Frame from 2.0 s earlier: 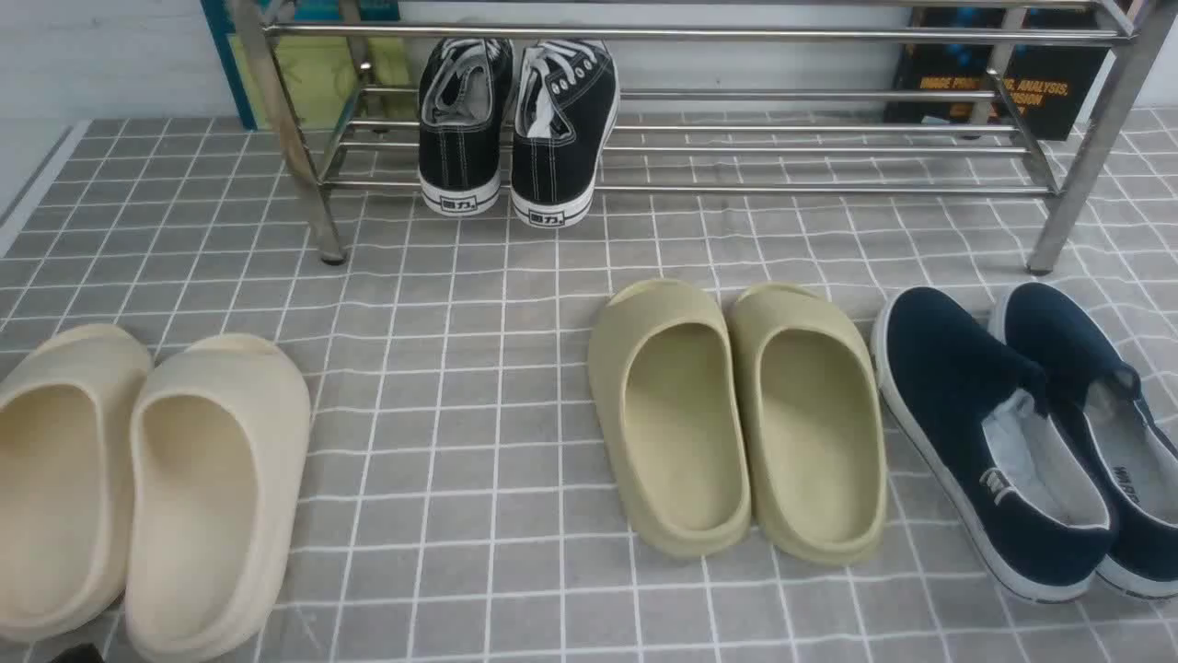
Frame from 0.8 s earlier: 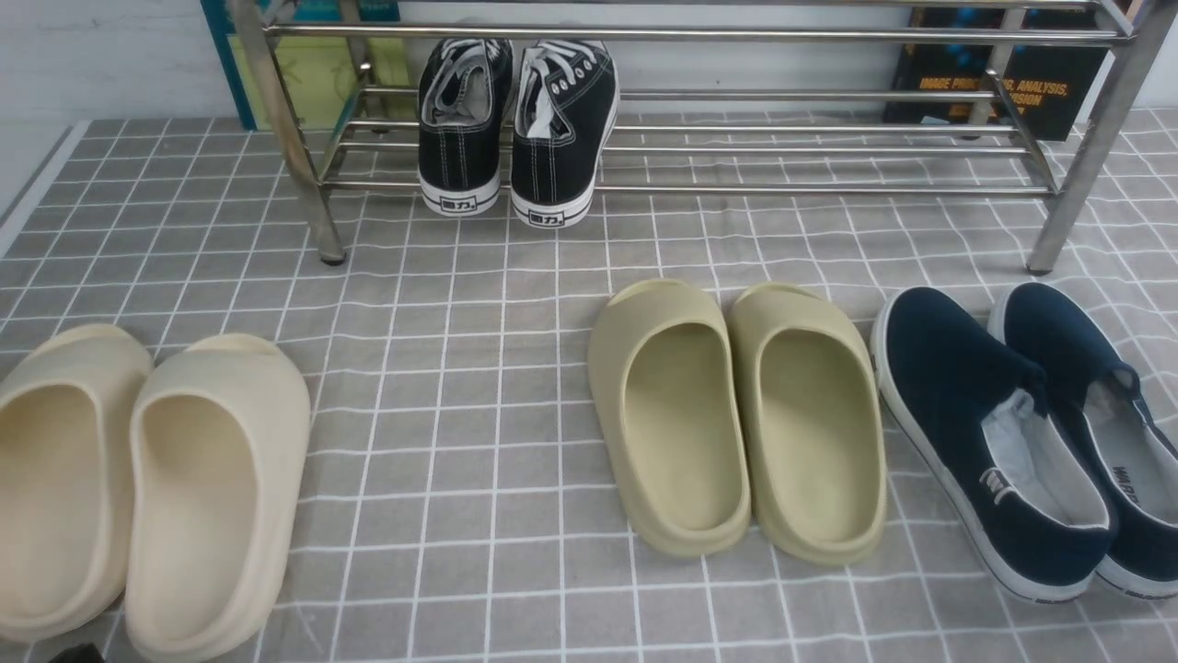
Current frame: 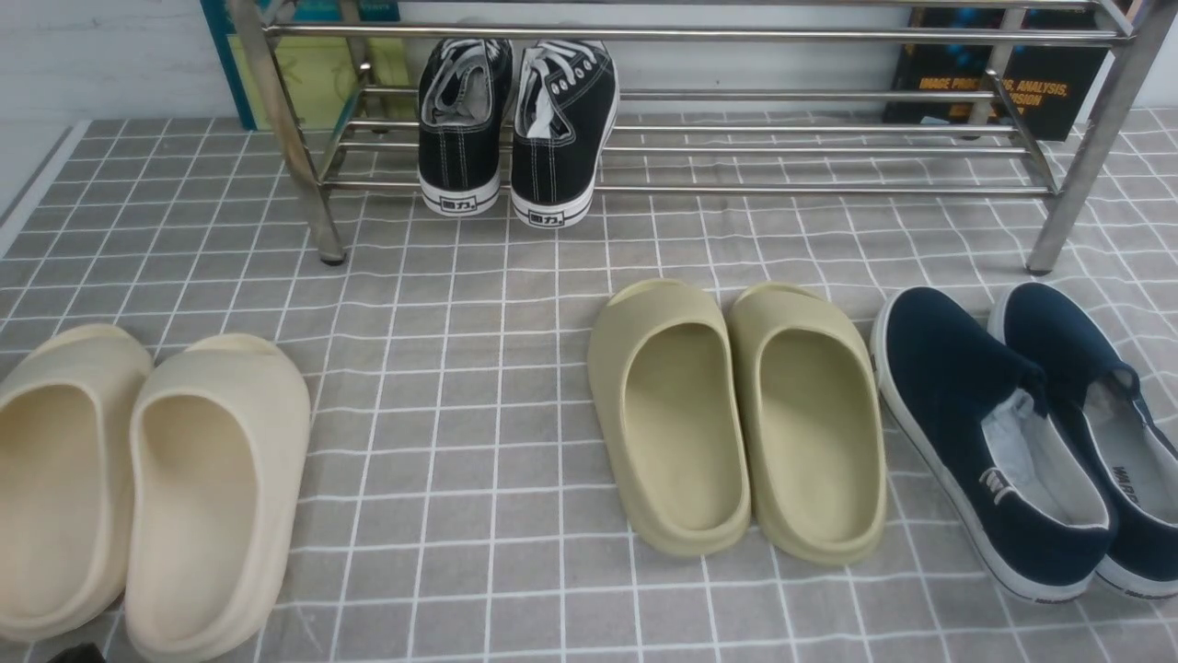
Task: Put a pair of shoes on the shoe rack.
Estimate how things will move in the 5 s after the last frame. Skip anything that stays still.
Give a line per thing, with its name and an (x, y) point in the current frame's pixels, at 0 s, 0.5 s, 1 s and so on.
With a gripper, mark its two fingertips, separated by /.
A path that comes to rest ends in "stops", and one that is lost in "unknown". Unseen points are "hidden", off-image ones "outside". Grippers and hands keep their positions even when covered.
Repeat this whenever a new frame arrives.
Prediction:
navy slip-on shoe: (990, 442) (990, 442) (990, 442) (990, 442) (990, 442) (990, 442) (1001, 439) (972, 250) (911, 174) (879, 151) (871, 148)
robot's right gripper: outside outside outside outside outside (1004, 530)/(1067, 499) (1005, 550)/(1011, 547) (960, 357)/(967, 354) (896, 258)/(902, 254) (857, 232)/(862, 229) (848, 208)/(893, 189)

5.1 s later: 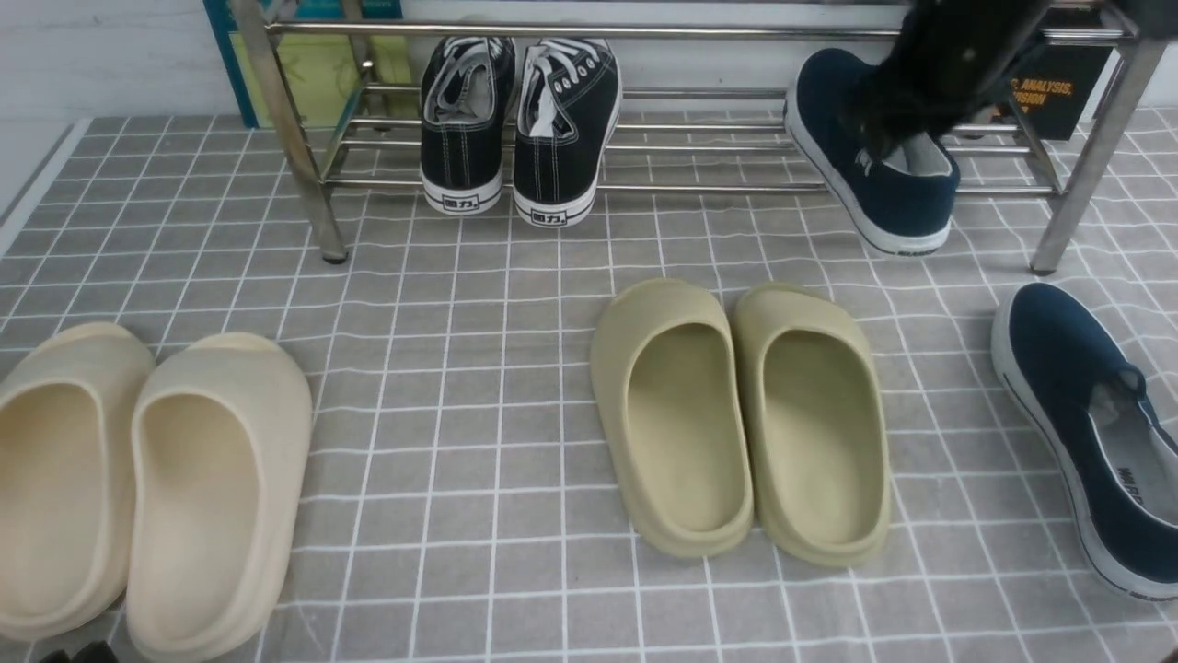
navy slip-on shoe: (871, 149) (865, 145) (856, 130) (852, 131) (852, 129) (852, 129) (852, 129) (850, 124) (847, 117) stops
navy slip-on shoe: (1099, 436) (1099, 436) (1099, 436) (1099, 436) (1099, 436) (1099, 436) (1107, 444) (1083, 365) (1051, 254) (1071, 243) (1095, 230)
robot's right gripper: (862, 154)/(915, 133) (946, 268)/(949, 267) (894, 235)/(894, 235) (914, 231)/(926, 227) (1040, 311)/(1096, 294) (1076, 496)/(1133, 482) (1084, 512)/(1093, 509) (1086, 407)/(1092, 405) (1079, 323)/(1085, 321) (1094, 298)/(1100, 295) (1108, 285)/(1115, 282)

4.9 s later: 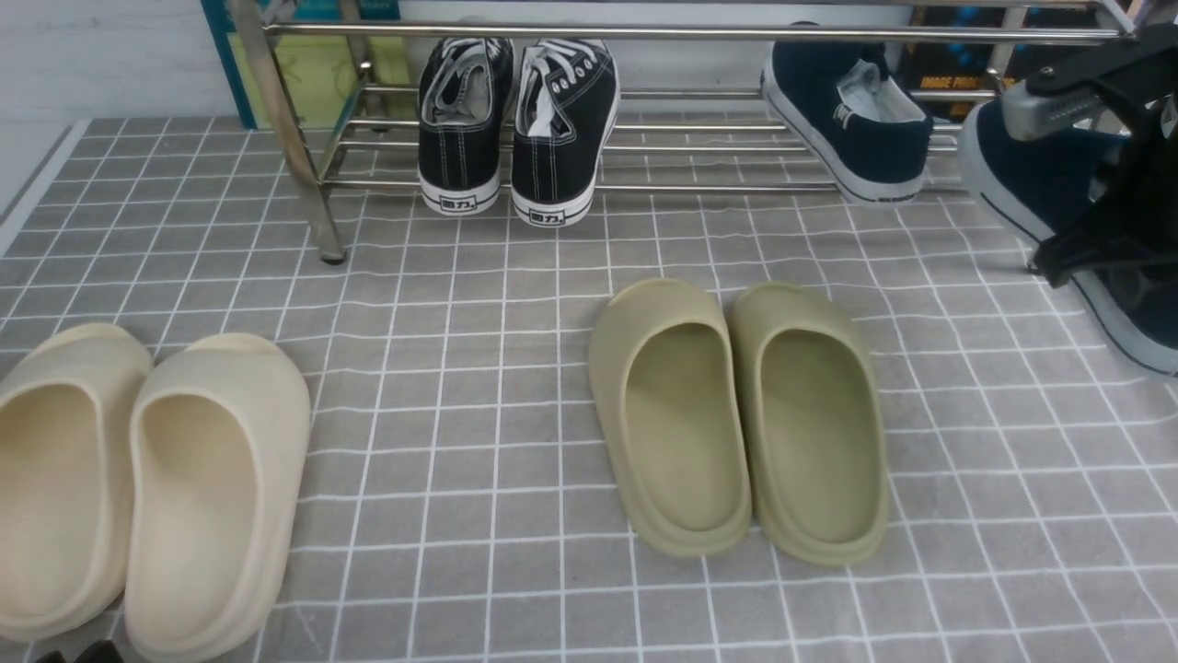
navy slip-on shoe: (1101, 236) (1073, 207) (1058, 187) (1053, 176) (1010, 155) (966, 133) (936, 124) (939, 118) stops
robot's right gripper: (1113, 290)/(1119, 287) (1075, 283)/(1080, 281) (1085, 263)/(1090, 262) (1057, 227)/(1062, 226) (1029, 223)/(1034, 221) (941, 175)/(946, 174) (916, 164)/(919, 162) (928, 142)/(938, 136) (983, 108)/(1031, 89) (1155, 152)/(1155, 152) outside

